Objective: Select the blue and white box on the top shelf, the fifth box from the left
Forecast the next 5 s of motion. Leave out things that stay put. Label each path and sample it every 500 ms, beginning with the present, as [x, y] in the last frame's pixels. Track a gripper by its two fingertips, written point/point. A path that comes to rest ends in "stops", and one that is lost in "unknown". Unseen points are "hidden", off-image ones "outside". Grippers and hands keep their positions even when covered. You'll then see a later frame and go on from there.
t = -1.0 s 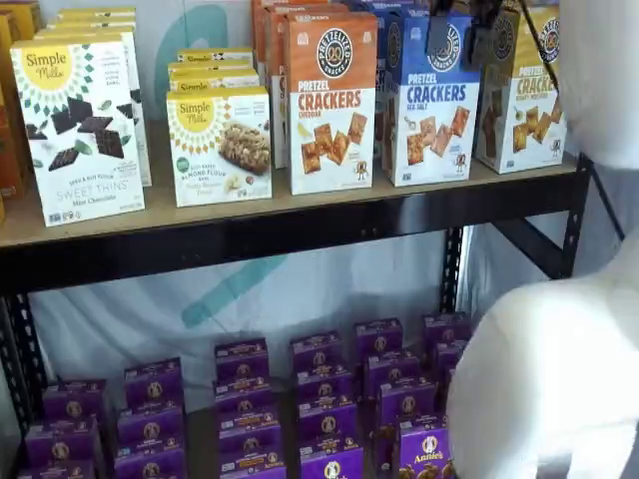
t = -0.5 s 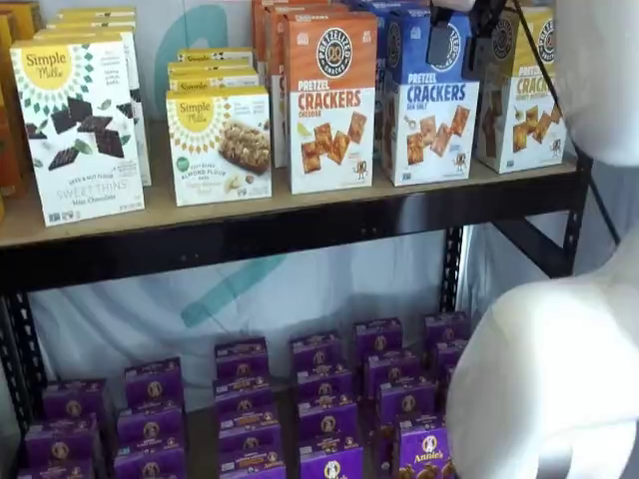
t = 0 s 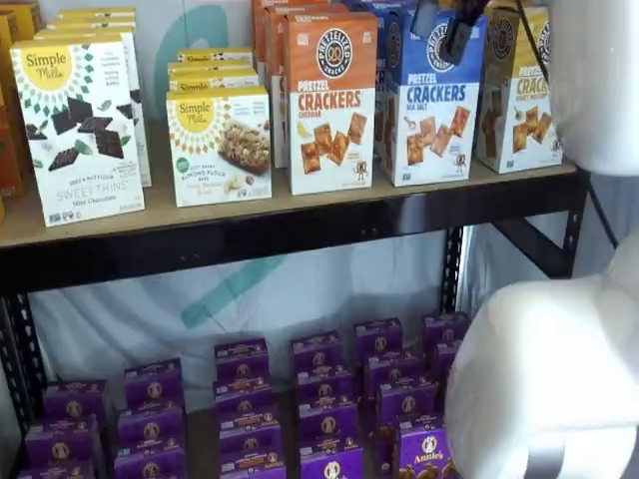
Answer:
blue and white pretzel crackers box: [430, 97] [430, 97] [430, 97] [430, 97] [430, 97] [430, 97] [431, 98] [432, 99] [432, 99] [435, 98] [448, 103]
robot gripper: [418, 35]/[449, 61] [417, 10]/[435, 34] [421, 3]/[435, 25] [420, 6]/[433, 28] [421, 16]/[436, 39] [424, 26]/[442, 49] [425, 34]/[444, 56] [430, 43]/[442, 59] [431, 47]/[441, 61] [431, 46]/[441, 61] [443, 47]/[454, 63]

